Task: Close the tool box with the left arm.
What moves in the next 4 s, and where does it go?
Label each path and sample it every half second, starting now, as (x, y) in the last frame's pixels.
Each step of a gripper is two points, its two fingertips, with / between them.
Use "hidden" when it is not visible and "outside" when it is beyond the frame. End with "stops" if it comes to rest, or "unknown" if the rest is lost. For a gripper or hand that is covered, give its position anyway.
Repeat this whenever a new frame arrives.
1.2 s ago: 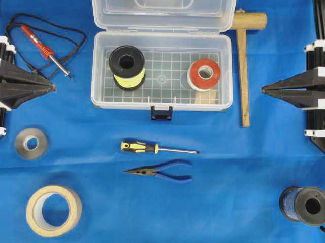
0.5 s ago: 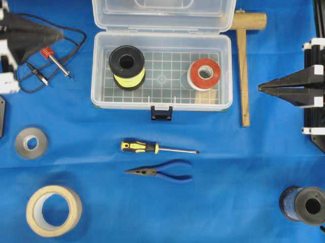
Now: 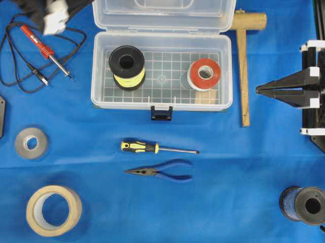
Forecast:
translucent plastic tool box lid: (164, 5) (164, 6) (164, 7) (165, 8) (165, 34) (165, 53) (162, 61) stops
robot's left gripper: outside outside outside outside (131, 24)/(138, 62) (117, 102)/(119, 142) (98, 96)/(94, 140) (54, 86)/(43, 130) (42, 87)/(36, 126)
robot's right gripper: (282, 81)/(281, 74) (278, 84)/(277, 77) (276, 84)/(275, 78) (275, 85)/(275, 78) (275, 85)/(275, 78) (276, 85)/(276, 78) (278, 84)/(277, 77) stops

